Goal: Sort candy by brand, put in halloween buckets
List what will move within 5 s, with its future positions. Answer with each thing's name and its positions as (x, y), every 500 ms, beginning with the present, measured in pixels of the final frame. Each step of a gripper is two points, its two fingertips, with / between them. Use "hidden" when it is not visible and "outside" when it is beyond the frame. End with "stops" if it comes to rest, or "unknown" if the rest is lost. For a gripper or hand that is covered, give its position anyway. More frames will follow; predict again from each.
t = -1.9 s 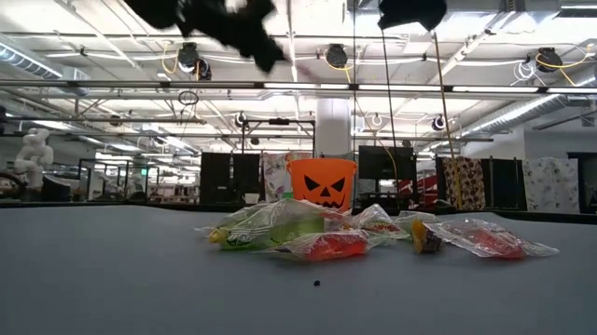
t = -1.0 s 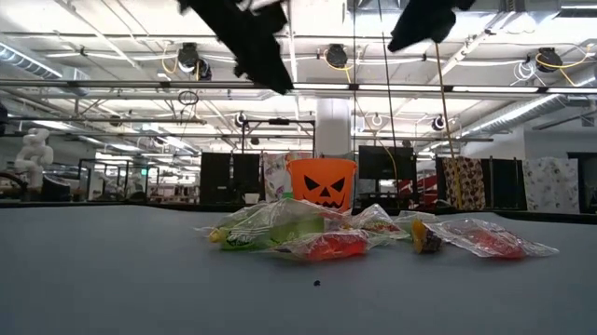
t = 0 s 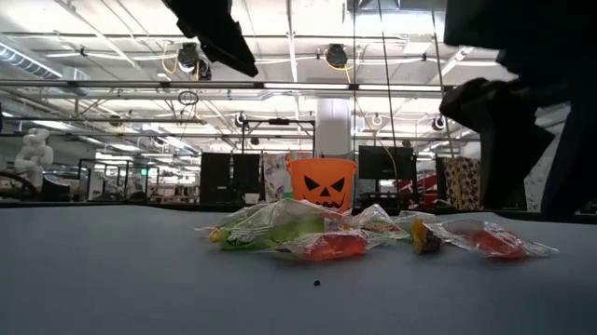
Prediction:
red candy in clear wrapper: (492, 240) (485, 240) (478, 235) hidden hidden hidden hidden (365, 20) hidden hidden hidden
robot's left gripper: (255, 73)/(252, 62) (256, 72)/(253, 61) (256, 72)/(253, 61) (256, 71)/(253, 61) (259, 69)/(256, 58) (259, 69)/(256, 58) (258, 61)/(254, 50) (256, 27)/(251, 11) (260, 19)/(256, 2) stops
robot's right gripper: (550, 216)/(491, 209) (518, 264)/(476, 250) (490, 257)/(475, 251) (496, 94)/(482, 100) outside outside outside (348, 12)/(348, 16) outside/(539, 2) outside outside

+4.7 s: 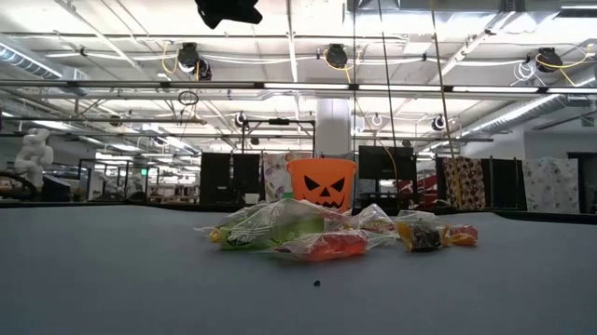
green candy in clear wrapper: (237, 223) (237, 223) (237, 223) (237, 223) (245, 214) (249, 202) (252, 145) hidden hidden hidden hidden
robot's left gripper: (260, 19)/(256, 2) (261, 20)/(257, 3) (231, 115)/(218, 105) (235, 194)/(214, 195) (240, 232)/(217, 241) (235, 234)/(227, 236) (252, 107)/(246, 104) outside outside outside outside
robot's right gripper: outside outside outside (509, 3)/(495, 37) outside/(449, 20) outside/(436, 18) outside/(428, 13) outside/(406, 7) outside/(393, 2) outside outside

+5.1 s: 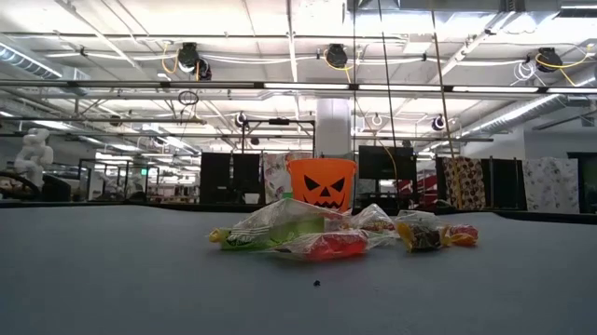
robot's left gripper: outside outside outside outside outside (250, 2)/outside (261, 75)/(251, 62) (250, 119)/(230, 102) (260, 147)/(241, 137) stops
robot's right gripper: outside outside outside outside outside outside outside outside (479, 101)/(451, 102) (496, 233)/(460, 226) (460, 241)/(441, 236)

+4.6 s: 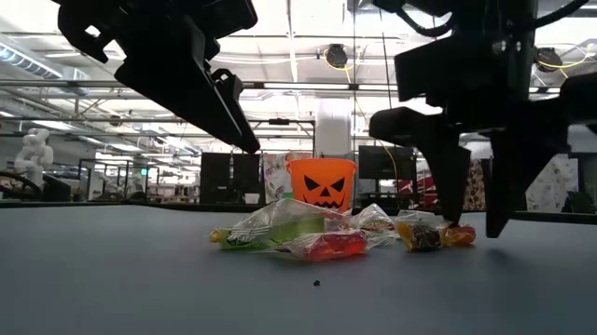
pink Jolly Rancher candy: (455, 235) hidden hidden hidden hidden hidden (542, 246) (542, 246) (542, 246) (540, 245) (537, 245)
robot's left gripper: (256, 148)/(237, 137) (256, 148)/(237, 137) (255, 149)/(236, 139) (260, 130)/(244, 115) (273, 99)/(266, 85) (298, 57)/(303, 42) (270, 62)/(272, 51) stops
robot's right gripper: (489, 238)/(454, 231) (461, 244)/(448, 241) (483, 176)/(472, 178) outside outside outside (397, 83)/(394, 91) (519, 138)/(509, 167) (527, 223)/(522, 219) (551, 256)/(544, 248) (554, 275)/(549, 271)

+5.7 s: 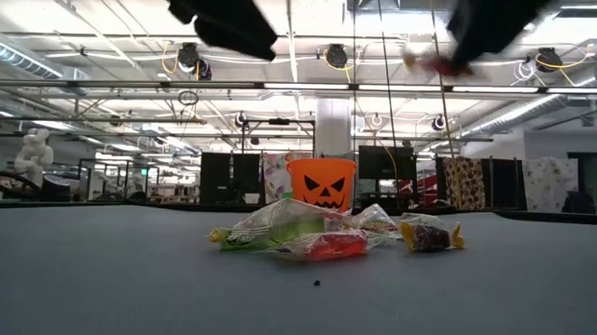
robot's left gripper: (275, 56)/(276, 39) outside outside outside outside outside outside outside outside stops
robot's right gripper: (448, 70)/(445, 75) outside outside outside stops

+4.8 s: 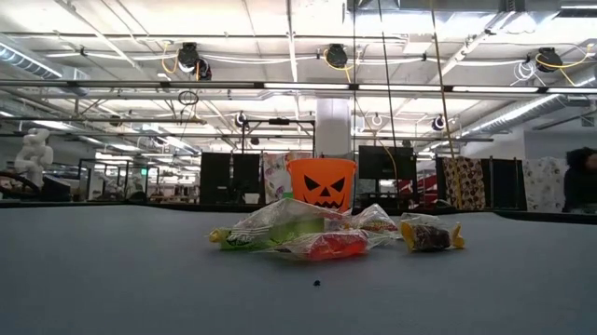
robot's left gripper: outside outside outside outside outside outside outside outside (246, 53)/(244, 47) (259, 176)/(256, 177) (240, 201)/(228, 204)
robot's right gripper: outside outside outside outside outside outside outside outside/(330, 18) (370, 69)/(358, 83) (382, 81)/(370, 93) (380, 79)/(370, 93)

